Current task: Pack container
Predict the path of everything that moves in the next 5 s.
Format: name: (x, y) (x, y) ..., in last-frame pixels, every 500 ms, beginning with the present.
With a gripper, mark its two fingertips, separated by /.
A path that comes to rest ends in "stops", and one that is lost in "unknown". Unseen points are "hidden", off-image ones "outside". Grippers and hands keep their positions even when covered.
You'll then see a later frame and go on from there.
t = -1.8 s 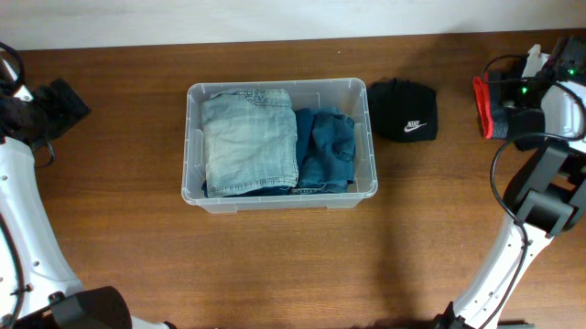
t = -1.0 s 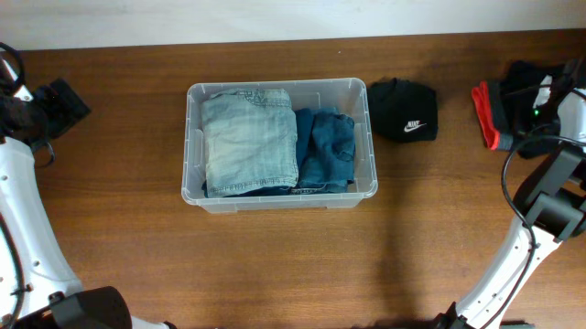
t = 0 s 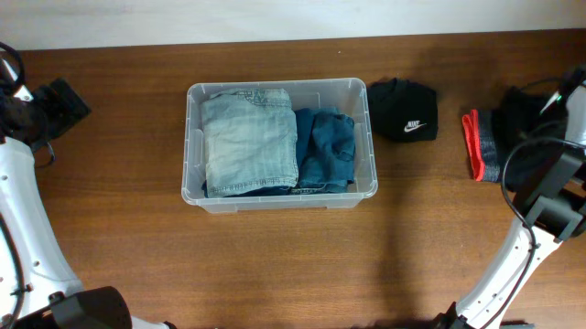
black shorts with red and grey waistband: (516, 140) (516, 140) (516, 140) (516, 140) (512, 139) (508, 138) (501, 135) (495, 136) (492, 124) (465, 88) (392, 68)
robot's right gripper: (519, 147)/(522, 149) (548, 108)/(584, 123) (549, 138)/(577, 152) (536, 145)/(562, 159) (543, 140)/(570, 157) (528, 137)/(553, 152) (504, 131)/(529, 141) (509, 142)/(510, 142) (499, 120)/(499, 121) (513, 47)/(514, 48) (382, 57)/(383, 57)

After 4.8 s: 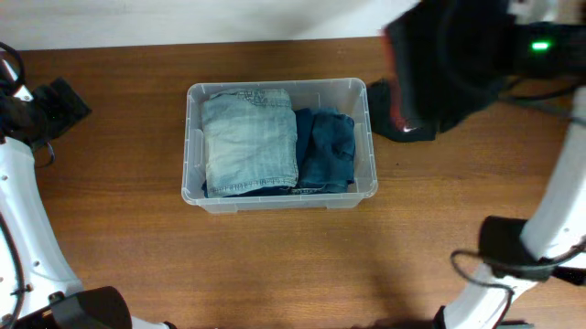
black shorts with red and grey waistband: (445, 62) (311, 77) (300, 100) (289, 123) (296, 129) (301, 133) (307, 137) stops
robot's right gripper: (440, 46)/(442, 46) (298, 66)/(300, 66) (276, 95)/(278, 95) (285, 108)/(290, 108) (302, 101)/(349, 105) (297, 91)/(309, 90) (284, 130)/(284, 130) (286, 122)/(288, 121) (287, 144)/(290, 143) (297, 168)/(298, 168) (277, 102)/(282, 101)

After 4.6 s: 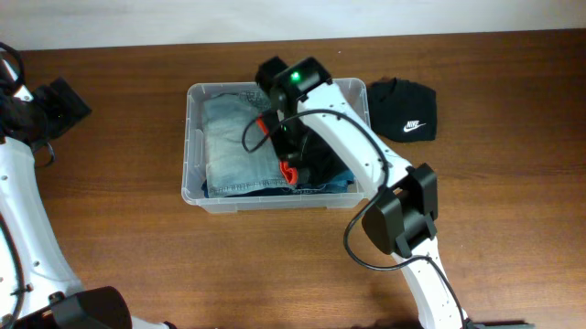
robot's right gripper: (294, 157)/(296, 156) (275, 102)/(279, 101) (271, 124)/(273, 124) (304, 106)/(306, 106) (332, 109)/(335, 109) (333, 136)/(334, 136) (314, 78)/(318, 78) (304, 114)/(306, 114) (312, 106)/(319, 106) (334, 134)/(341, 133) (333, 161)/(337, 161)

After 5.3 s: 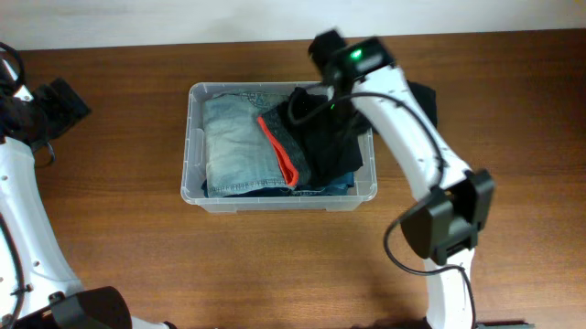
folded black Nike garment: (403, 111) (403, 111) (403, 111) (403, 111) (402, 110) (401, 108) (399, 105) (385, 95) (328, 74) (289, 93) (262, 138)
robot's right gripper: (335, 133)/(352, 130) (431, 76)/(476, 94) (401, 93)/(421, 124) (399, 111)/(413, 145) (399, 101)/(416, 133) (397, 104)/(409, 127) (404, 120)/(405, 121) (407, 87)/(407, 87) (369, 43)/(369, 43) (292, 112)/(293, 113) (280, 141)/(293, 143)

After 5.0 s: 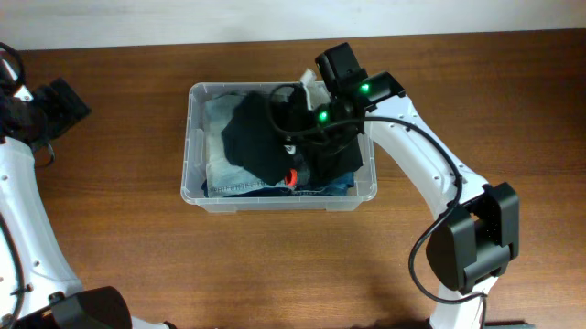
robot's right gripper: (280, 141)/(293, 143) (328, 133)/(351, 133) (299, 91)/(305, 90) (256, 149)/(256, 149) (265, 132)/(265, 132) (280, 124)/(281, 124) (286, 135)/(286, 135) (297, 128)/(298, 128) (286, 153)/(286, 153) (275, 127)/(275, 127) (267, 116)/(267, 116)

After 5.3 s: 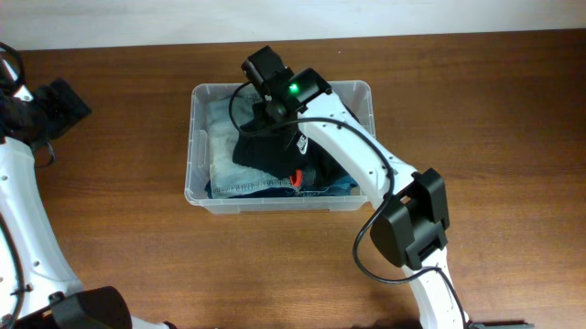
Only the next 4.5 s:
robot's right gripper: (278, 123)/(278, 123) (300, 90)/(307, 89) (277, 146)/(281, 144) (280, 163)/(284, 162) (294, 109)/(352, 96) (316, 125)/(376, 110) (318, 128)/(377, 105) (344, 92)/(406, 76) (394, 130)/(449, 123) (415, 192)/(465, 187)

